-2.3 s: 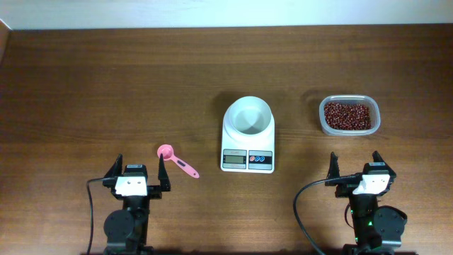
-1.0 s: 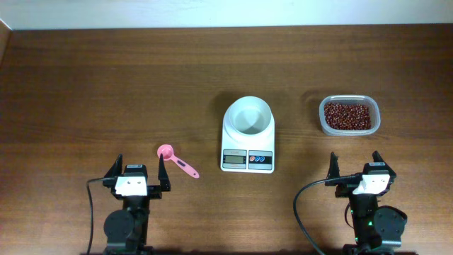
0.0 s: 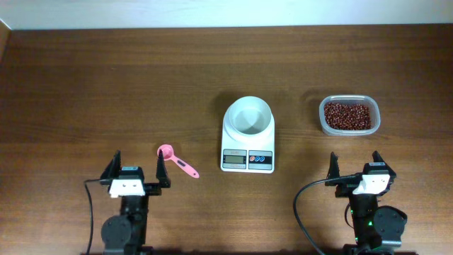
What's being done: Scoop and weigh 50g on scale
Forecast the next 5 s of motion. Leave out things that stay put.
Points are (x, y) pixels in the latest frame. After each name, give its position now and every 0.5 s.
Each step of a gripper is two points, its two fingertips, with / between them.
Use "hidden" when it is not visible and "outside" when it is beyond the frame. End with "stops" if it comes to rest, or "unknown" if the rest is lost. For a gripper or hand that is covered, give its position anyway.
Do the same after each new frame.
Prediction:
pink measuring scoop: (176, 160) (176, 160) (176, 160) (176, 160) (176, 160) (176, 160) (176, 160) (176, 160) (177, 158) (178, 156) (182, 151)
robot's left gripper: (120, 151)/(160, 151) (120, 148)/(160, 148) (109, 142)/(152, 142) (122, 85)/(166, 91) (162, 98)/(194, 105) (129, 145)/(156, 121) (143, 159)/(159, 139) (148, 164)/(161, 151) (155, 162)/(162, 154) (158, 157)/(159, 157) (166, 158)/(166, 157)

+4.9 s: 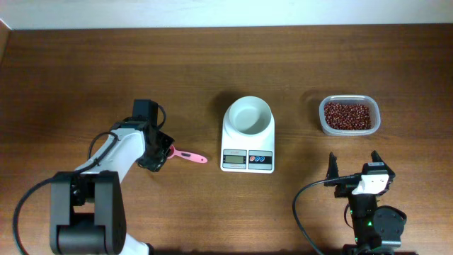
pink measuring scoop: (182, 154) (179, 143) (177, 145) (179, 151) (179, 153) (180, 154) (186, 157) (196, 164) (204, 167) (210, 170) (216, 172)
robot's left gripper: (165, 157)/(165, 157) (157, 137)/(157, 137) (156, 155)/(156, 155) (159, 158)/(159, 158) (159, 162)/(159, 161) (164, 162)/(164, 162) (165, 165)/(165, 165) (180, 168)/(181, 168) (188, 171)/(188, 171) (196, 175)/(197, 175) (199, 177)/(199, 176)
robot's right gripper: (332, 153)/(371, 152) (332, 153)/(371, 152) (332, 153)/(371, 152) (310, 161)/(325, 159) (300, 172)/(308, 169) (300, 169)/(306, 168) (291, 162)/(296, 164) (280, 168)/(286, 178) (261, 170)/(271, 180) (232, 171)/(244, 173) (219, 172)/(226, 173)

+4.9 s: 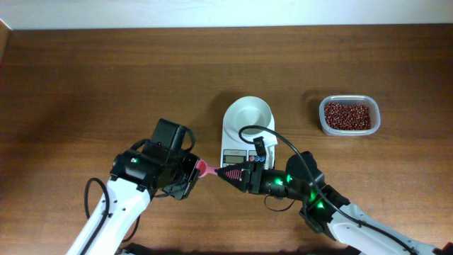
pink measuring scoop: (214, 171) (222, 174) (224, 173) (223, 174) (223, 174) stops
robot's left gripper: (198, 176)/(198, 176) (206, 180)/(206, 180) (208, 179)/(208, 179) (207, 179)/(207, 178) (206, 179)/(206, 178) (205, 183)/(205, 183) (204, 187)/(207, 180) (204, 184)/(204, 184) (204, 183)/(204, 183) (202, 185)/(203, 184) (197, 193)/(207, 176)

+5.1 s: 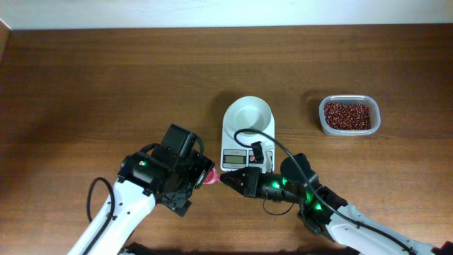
pink measuring scoop: (222, 177) (234, 179) (251, 178) (271, 161) (299, 149) (317, 141) (325, 136) (334, 133) (351, 137) (363, 141) (362, 148)
robot's left gripper: (191, 202)/(211, 170) (188, 199)/(208, 167) (187, 189)/(207, 158) (188, 188)/(207, 156) (188, 187)/(208, 155) (191, 182)/(205, 160) (198, 171)/(198, 171) (231, 155)/(231, 155) (243, 168)/(243, 168) (252, 165)/(254, 166) (250, 160)/(250, 160)
robot's right gripper: (222, 178)/(222, 178) (239, 179)/(239, 179) (254, 176)/(254, 176) (266, 167)/(266, 167) (300, 149)/(300, 149) (329, 149)/(329, 149) (333, 139)/(333, 139) (336, 133)/(336, 133) (345, 124)/(345, 124) (360, 145)/(360, 145) (358, 148)/(359, 148)

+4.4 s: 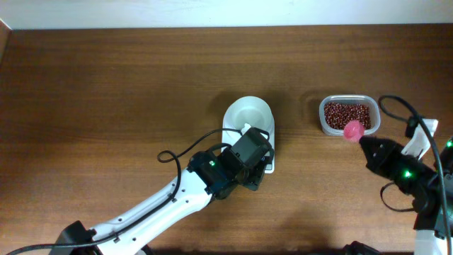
pink measuring scoop: (364, 140) (362, 147) (364, 151) (371, 152) (387, 143) (379, 123) (369, 118) (370, 118) (370, 118) (365, 119) (361, 124)
robot's left gripper: (249, 164)/(257, 167) (249, 160)/(249, 160) (235, 152)/(265, 169) (235, 152)/(265, 169) (235, 152)/(265, 169) (235, 152)/(265, 169) (253, 156)/(253, 156) (257, 160)/(257, 160) stops
robot's right gripper: (362, 139)/(363, 139) (359, 148)/(359, 148) (356, 152)/(357, 152) (367, 150)/(368, 150) (381, 143)/(381, 144) (368, 119)/(368, 119) (364, 117)/(365, 117) (364, 118)/(364, 118) (365, 117)/(366, 117) (362, 123)/(362, 123) (356, 124)/(356, 124)

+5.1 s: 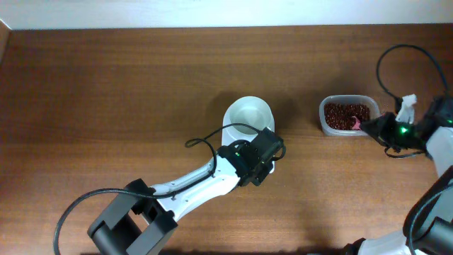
pink measuring scoop: (360, 125) (364, 122) (368, 120) (365, 119) (361, 118) (347, 118) (325, 117) (310, 117) (304, 116) stops
robot's right gripper: (361, 126)/(361, 126) (362, 120)/(362, 120) (364, 117)/(365, 117) (371, 120)/(371, 120) (366, 119)/(366, 120) (348, 118)/(348, 118) (326, 118)/(326, 118) (317, 117)/(316, 117) (309, 115)/(309, 116) stops

